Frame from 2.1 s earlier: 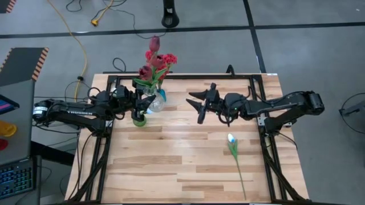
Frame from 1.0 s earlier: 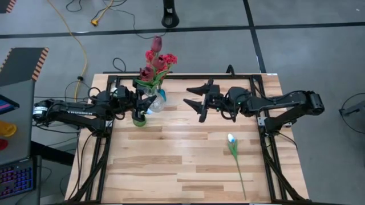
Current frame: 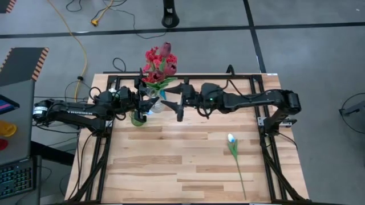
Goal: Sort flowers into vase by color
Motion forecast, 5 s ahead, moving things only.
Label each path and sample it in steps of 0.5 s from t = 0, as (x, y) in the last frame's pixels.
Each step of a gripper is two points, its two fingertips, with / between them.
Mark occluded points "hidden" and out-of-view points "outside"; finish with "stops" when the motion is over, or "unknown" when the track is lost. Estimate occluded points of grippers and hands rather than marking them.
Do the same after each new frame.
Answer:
clear glass vase: (156, 102) (157, 104) (157, 104) (157, 104) (157, 105) (157, 104) (161, 102) (167, 101) (173, 99) stops
dark red tulip: (161, 71) (163, 75) (165, 75) (165, 75) (167, 77) (160, 76) (167, 73) (177, 70) (187, 68) (185, 67) (171, 64)
dark red tulip: (156, 85) (159, 91) (159, 91) (161, 92) (163, 94) (154, 92) (160, 90) (170, 87) (180, 84) (176, 85) (161, 84)
dark red tulip: (164, 83) (166, 89) (167, 91) (168, 91) (169, 93) (162, 91) (168, 89) (178, 87) (188, 84) (185, 85) (164, 86)
robot's left gripper: (158, 90)/(159, 97) (159, 93)/(159, 100) (161, 94)/(161, 101) (162, 94)/(162, 101) (162, 96)/(162, 103) (159, 94)/(159, 102) (162, 93)/(162, 101) (175, 93)/(174, 101) (179, 86)/(178, 94) stops
robot's right gripper: (162, 102)/(164, 91) (157, 103)/(159, 91) (156, 106)/(157, 94) (157, 107)/(157, 97) (157, 106)/(158, 97) (166, 105)/(166, 95) (167, 107)/(168, 97) (178, 108)/(179, 99) (176, 114)/(178, 104) (171, 113)/(172, 104) (176, 112)/(177, 104)

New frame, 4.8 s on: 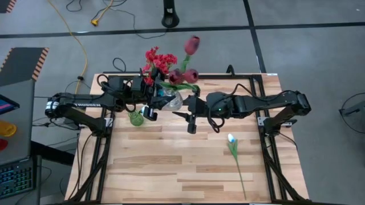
clear glass vase: (172, 100) (173, 99) (176, 100) (176, 100) (177, 100) (177, 100) (177, 101) (176, 102) (176, 103) (176, 104) (176, 108)
dark red tulip: (184, 67) (158, 61) (158, 62) (159, 62) (160, 62) (162, 63) (170, 65) (180, 67) (184, 70) (186, 72) (193, 80)
dark red tulip: (174, 85) (147, 83) (143, 80) (145, 80) (145, 80) (147, 81) (153, 84) (160, 88) (164, 91) (166, 93) (174, 97)
dark red tulip: (183, 85) (143, 86) (136, 86) (138, 86) (139, 87) (141, 87) (148, 92) (158, 98) (164, 102) (167, 103) (182, 106)
robot's left gripper: (177, 87)/(176, 95) (177, 88)/(175, 97) (178, 89)/(177, 97) (178, 89)/(177, 97) (178, 89)/(177, 97) (179, 90)/(177, 98) (181, 91)/(180, 100) (183, 94)/(182, 102) (184, 97)/(183, 105) (184, 97)/(183, 105) (186, 101)/(185, 109)
robot's right gripper: (173, 113)/(174, 105) (180, 112)/(181, 105) (182, 114)/(183, 106) (183, 115)/(184, 107) (187, 115)/(188, 102) (193, 106)/(195, 93) (179, 103)/(182, 90) (177, 104)/(180, 91) (174, 107)/(176, 94) (174, 107)/(176, 95) (177, 111)/(178, 100)

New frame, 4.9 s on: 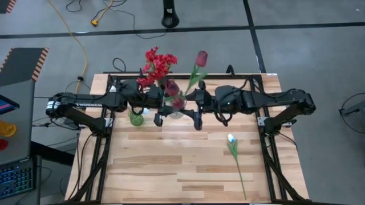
clear glass vase: (176, 107) (176, 109) (176, 109) (177, 109) (177, 117) (187, 132) (198, 135) (204, 130) (207, 120) (210, 111) (210, 108)
dark red tulip: (192, 79) (196, 83) (197, 83) (196, 81) (194, 88) (202, 104) (207, 107) (205, 102) (213, 96) (220, 89) (220, 87)
dark red tulip: (173, 97) (180, 100) (181, 101) (183, 100) (180, 110) (190, 126) (200, 128) (202, 122) (210, 114) (214, 110) (208, 130)
dark red tulip: (177, 105) (199, 106) (199, 107) (202, 102) (203, 107) (209, 118) (214, 120) (216, 114) (221, 106) (224, 99) (221, 93)
robot's left gripper: (186, 100)/(185, 108) (186, 101)/(185, 109) (186, 99)/(186, 108) (187, 101)/(186, 108) (186, 105)/(186, 113) (194, 124)/(196, 132) (206, 122)/(208, 129) (208, 119)/(211, 124) (216, 115)/(219, 120) (216, 101)/(220, 106) (215, 99)/(219, 104)
robot's right gripper: (176, 110)/(178, 99) (177, 113)/(178, 102) (176, 112)/(178, 102) (181, 114)/(183, 103) (199, 109)/(201, 98) (203, 102)/(205, 92) (210, 93)/(212, 83) stops

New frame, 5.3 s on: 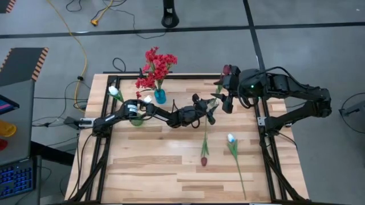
dark red tulip: (220, 90) (221, 89) (216, 87) (216, 87) (212, 92) (208, 97) (209, 98) (210, 101) stops
robot's left gripper: (215, 99)/(219, 104) (216, 99)/(219, 104) (215, 97)/(219, 101) (215, 96)/(219, 101) (215, 97)/(218, 102) (215, 99)/(219, 103) (212, 97)/(218, 104) (213, 102)/(219, 109) (211, 105)/(217, 112) (210, 108)/(216, 115) (212, 118)/(217, 126)
robot's right gripper: (211, 94)/(214, 84) (211, 95)/(214, 85) (217, 102)/(219, 92) (224, 119)/(224, 110) (219, 128)/(218, 119) (217, 129)/(217, 120) (217, 129)/(217, 120) (217, 129)/(217, 120) (217, 129)/(217, 120) (218, 131)/(217, 122) (213, 136)/(213, 127)

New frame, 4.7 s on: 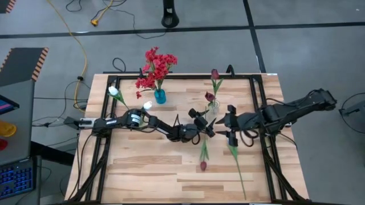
dark red tulip: (204, 146) (204, 151) (204, 155) (203, 156) (202, 156) (201, 155) (206, 142) (219, 118) (233, 110) (233, 106) (230, 102)
robot's left gripper: (210, 110)/(216, 118) (213, 121)/(218, 129) (216, 125)/(219, 133) (216, 125)/(219, 134) (216, 125)/(219, 134) (216, 126)/(219, 134) (216, 128)/(219, 137) stops
robot's right gripper: (216, 132)/(216, 124) (213, 142)/(212, 133) (211, 155)/(207, 148) (206, 155)/(202, 149) (206, 151)/(203, 148) (205, 150)/(204, 149) (213, 141)/(212, 140) (223, 115)/(223, 113) (227, 109)/(227, 108) (225, 105)/(226, 104) (224, 102)/(225, 101)

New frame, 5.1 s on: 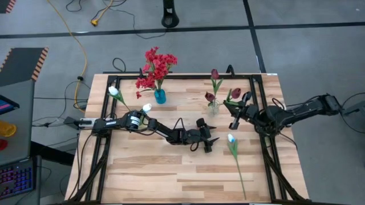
dark red tulip: (229, 101) (226, 100) (223, 96) (224, 96) (225, 96) (227, 97) (227, 99) stops
robot's right gripper: (223, 102)/(224, 101) (222, 100)/(222, 99) (220, 98)/(220, 97) (220, 97)/(221, 95) (222, 95)/(226, 91) (227, 97)/(234, 92) (233, 99)/(241, 95) (235, 121)/(239, 114) (237, 147)/(236, 138) (222, 159)/(223, 153) (230, 161)/(235, 156)

